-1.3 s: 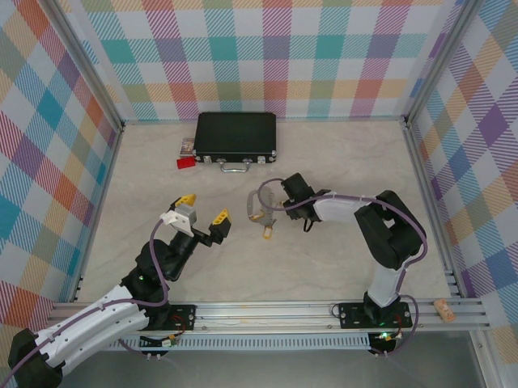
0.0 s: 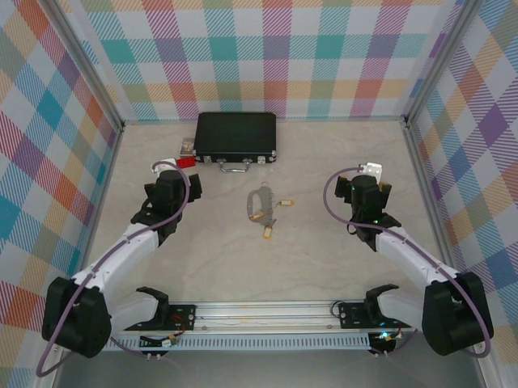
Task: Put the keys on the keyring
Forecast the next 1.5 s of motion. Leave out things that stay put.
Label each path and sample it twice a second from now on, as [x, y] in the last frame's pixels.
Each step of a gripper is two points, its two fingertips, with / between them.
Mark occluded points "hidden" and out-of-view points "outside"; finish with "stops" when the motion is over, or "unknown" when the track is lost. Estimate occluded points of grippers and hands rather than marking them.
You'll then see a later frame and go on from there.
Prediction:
robot's left gripper: [159, 184]/[190, 178] [159, 198]/[187, 196] [163, 195]/[191, 193] [160, 194]/[188, 190]

